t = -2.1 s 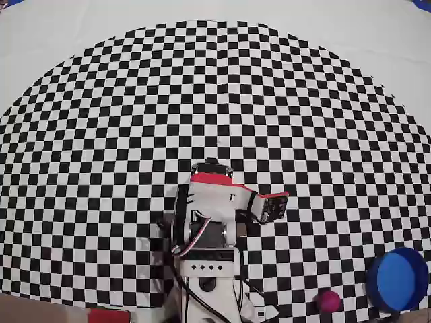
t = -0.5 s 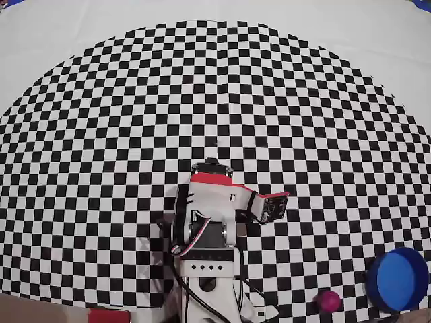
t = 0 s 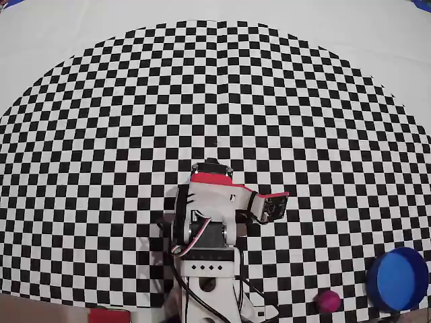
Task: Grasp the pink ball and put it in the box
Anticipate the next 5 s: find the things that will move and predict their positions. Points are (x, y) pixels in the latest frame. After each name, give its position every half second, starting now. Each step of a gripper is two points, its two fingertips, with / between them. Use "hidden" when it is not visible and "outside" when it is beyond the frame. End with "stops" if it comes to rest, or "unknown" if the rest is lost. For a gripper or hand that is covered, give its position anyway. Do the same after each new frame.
gripper: (214, 147)/(214, 147) (214, 147)/(214, 147) (214, 147)/(214, 147) (214, 147)/(214, 147) (214, 147)/(214, 147) (212, 147)/(212, 147) (212, 139)/(212, 136) (214, 106)/(212, 83) (229, 95)/(224, 74) (265, 99)/(238, 81) (322, 120)/(291, 101)

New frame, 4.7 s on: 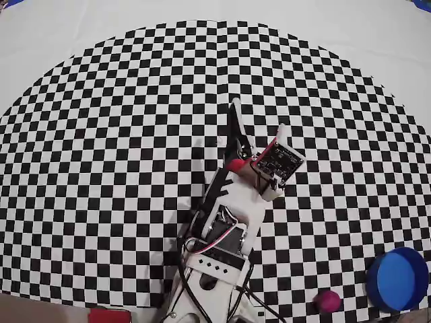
gripper: (285, 104)/(253, 88) (348, 133)/(319, 111) (394, 183)/(373, 153) (413, 223)/(400, 188) (419, 264)/(415, 227) (419, 281)/(418, 245) (414, 290)/(415, 255) (405, 297)/(407, 265) (394, 305)/(397, 274) (386, 310)/(390, 279) (376, 313)/(380, 283)

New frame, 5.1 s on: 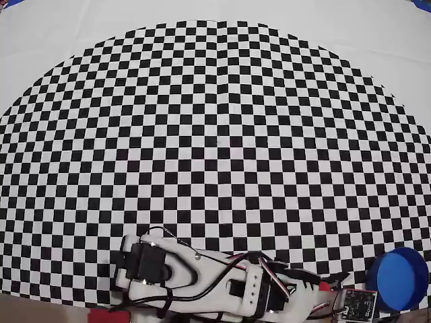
gripper: (375, 313)/(378, 283) (364, 314)/(368, 285) (360, 315)/(364, 286) (362, 315)/(366, 286) (364, 314)/(367, 286) (359, 315)/(362, 287) (364, 315)/(366, 287) (364, 312)/(365, 284) (364, 312)/(365, 284) (364, 312)/(365, 301) (367, 312)/(368, 302)

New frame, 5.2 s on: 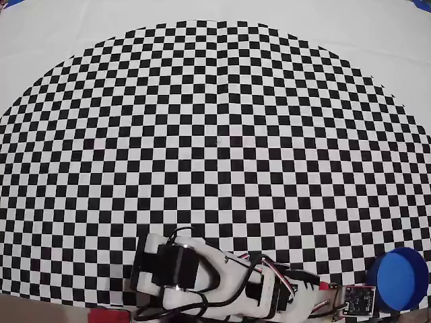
pink ball: hidden (354, 309) (363, 305) (365, 295) (364, 283) (372, 279) (385, 278) (395, 276) hidden hidden hidden
gripper: (374, 312)/(375, 302) (390, 310)/(391, 299) (397, 309)/(398, 297) (401, 289)/(401, 277) (402, 275)/(401, 264) (410, 274)/(408, 263) (420, 272)/(418, 261) (429, 269)/(428, 259) outside outside outside

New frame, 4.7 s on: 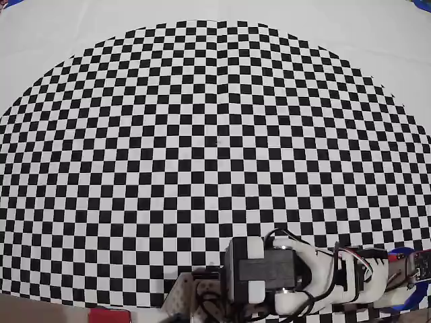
gripper: outside outside outside outside outside outside outside (373, 131)/(373, 130) (283, 93)/(283, 93) (221, 118)/(221, 118) (202, 157)/(202, 157)

